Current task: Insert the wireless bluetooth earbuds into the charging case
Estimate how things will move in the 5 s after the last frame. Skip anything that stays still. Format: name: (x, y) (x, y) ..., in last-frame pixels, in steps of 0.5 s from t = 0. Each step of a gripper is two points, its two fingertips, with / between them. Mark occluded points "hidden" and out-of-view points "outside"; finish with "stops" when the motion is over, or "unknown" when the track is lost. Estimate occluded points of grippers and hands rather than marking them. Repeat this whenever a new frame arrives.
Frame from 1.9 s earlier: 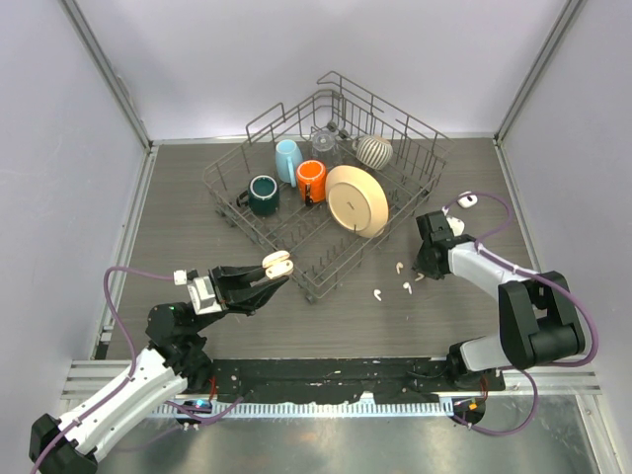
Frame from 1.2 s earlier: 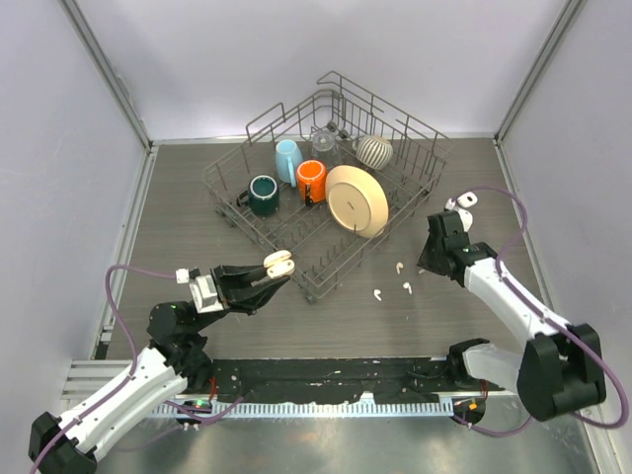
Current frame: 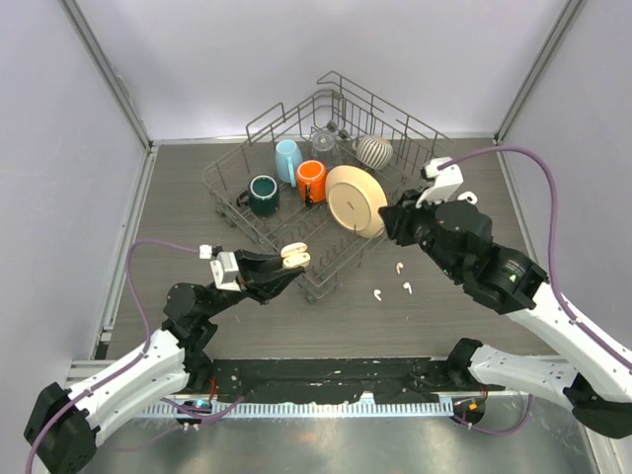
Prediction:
beige earbud: hidden hidden (311, 257) hidden hidden hidden hidden (287, 262) (286, 260) (286, 259) (279, 260)
robot's right gripper: (382, 210)/(389, 208) (332, 231)/(339, 227) (308, 238)/(316, 233) (296, 245)/(303, 240) (294, 247)/(301, 241) (296, 247)/(303, 242) (297, 246)/(305, 241) (297, 251)/(304, 246) (295, 255)/(302, 249) (286, 260)/(317, 238) (320, 220)/(356, 211)

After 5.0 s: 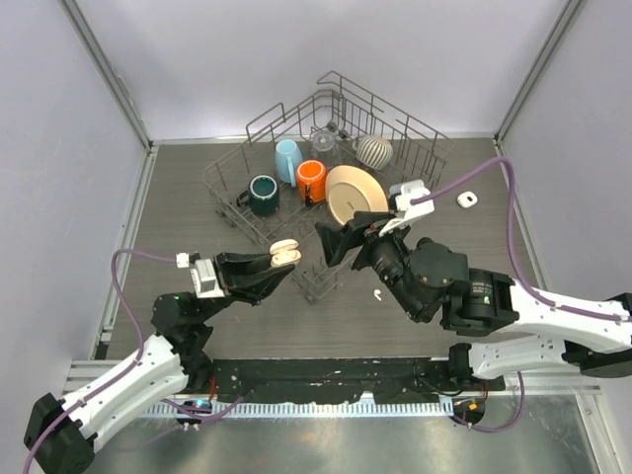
beige charging case: (284, 253) (283, 253) (282, 254) (282, 254) (281, 252) (283, 252) (284, 253) (281, 255) (277, 257) (270, 257) (270, 256)
beige earbud: (279, 260) (278, 260) (276, 261) (276, 261) (275, 259) (278, 260) (279, 261) (276, 263) (272, 264) (265, 264) (265, 263)
robot's left gripper: (289, 253)/(293, 263) (286, 254)/(290, 264) (288, 253)/(292, 263) (286, 253)/(290, 263) (288, 252)/(292, 262) (291, 253)/(295, 263) (291, 254)/(295, 264) (288, 256)/(292, 265) (284, 257)/(288, 267) (276, 256)/(280, 266) (275, 255)/(280, 265)
robot's right gripper: (319, 222)/(355, 212) (317, 231)/(341, 233) (276, 254)/(291, 258) (278, 259)/(285, 262) (279, 257)/(286, 259) (282, 258)/(291, 258) (285, 250)/(301, 250) (353, 227)/(376, 232) (408, 256)/(431, 265) (406, 263)/(426, 272) (398, 263)/(415, 269)

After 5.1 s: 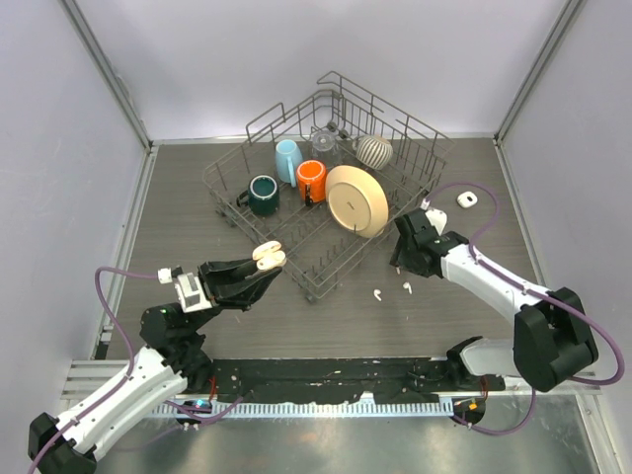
beige earbud: (399, 268) (399, 269) (399, 269) (399, 270) (402, 275) (405, 280) (405, 280) (404, 279) hidden (416, 222) (414, 206)
robot's right gripper: (398, 263)/(414, 269) (398, 263)/(410, 267) (397, 263)/(408, 266) (399, 264)/(407, 266) (404, 269)/(410, 271) (404, 273)/(414, 276) (407, 273)/(413, 275) (405, 269)/(411, 271) (415, 245)/(420, 247) (420, 211)/(425, 212) (418, 194)/(422, 195)

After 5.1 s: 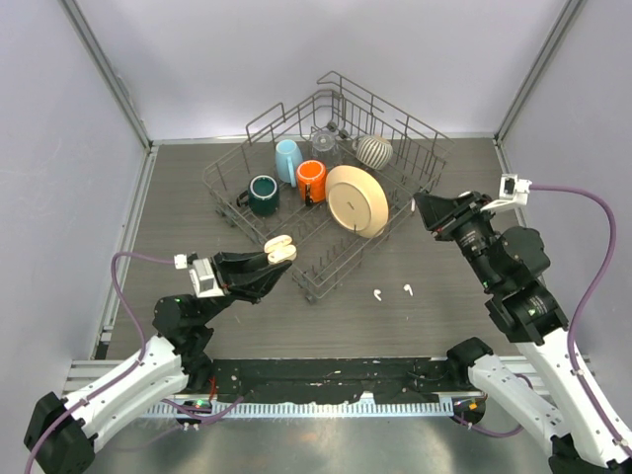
beige earbud: (414, 204) hidden (325, 232) (295, 243) hidden hidden hidden hidden hidden hidden hidden
robot's right gripper: (416, 194)/(421, 195) (367, 212)/(373, 212) (323, 224)/(329, 222) (294, 233)/(300, 230) (279, 242)/(285, 239) (273, 243)/(280, 240) (271, 243)/(278, 240) (271, 245)/(278, 241) (272, 248)/(279, 244) (271, 249)/(280, 244) (265, 253)/(286, 241)

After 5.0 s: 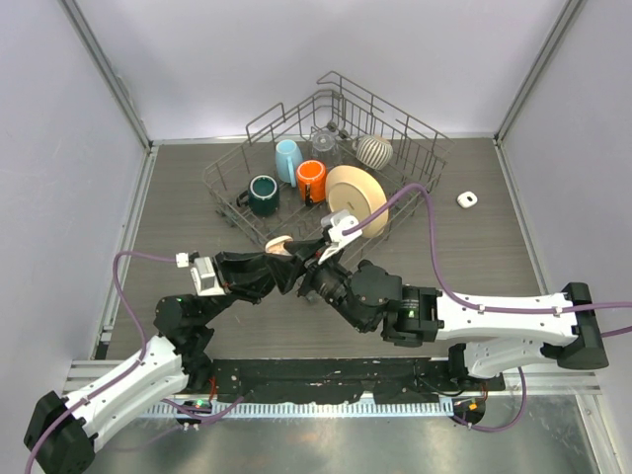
beige charging case: (280, 250) (279, 254) (284, 259) (287, 262) (290, 264) (283, 266) (271, 269) (265, 278) (266, 294) (265, 303) (266, 307)
robot's left gripper: (285, 251)/(289, 260) (285, 254)/(289, 263) (290, 260)/(294, 270) (293, 263)/(296, 273) (294, 263)/(297, 273) (295, 262)/(298, 272) (281, 264)/(285, 273) (269, 281)/(273, 281) (268, 295)/(271, 292) (263, 308)/(268, 304) (265, 310)/(271, 307)
robot's right gripper: (265, 253)/(285, 242) (280, 242)/(304, 229) (291, 222)/(322, 215) (285, 235)/(313, 229) (283, 241)/(310, 234) (288, 250)/(314, 242) (306, 247)/(333, 240) (355, 227)/(382, 230) (360, 231)/(387, 236) stops

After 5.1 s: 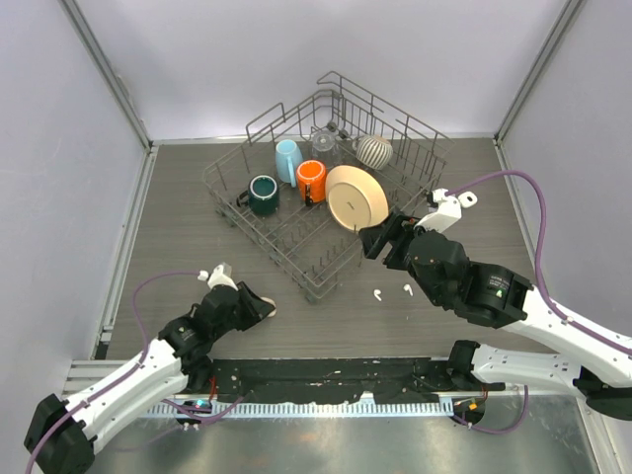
beige charging case: (266, 307) (274, 308) stops
robot's left gripper: (265, 310)/(271, 306) (274, 310)/(280, 307) (268, 309)/(278, 303) (251, 303)/(273, 292) (233, 269)/(263, 255) (220, 265)/(251, 255) (214, 257)/(249, 254) (204, 260)/(238, 257) (203, 264)/(236, 262) (210, 265)/(243, 263) (212, 266)/(245, 264)
robot's right gripper: (363, 231)/(390, 236) (363, 231)/(390, 236) (363, 231)/(390, 236) (363, 233)/(391, 238) (432, 216)/(462, 237) (465, 208)/(492, 236) (473, 207)/(496, 233) (475, 185)/(495, 208) (471, 185)/(488, 204) (462, 192)/(480, 209) (463, 198)/(475, 209)

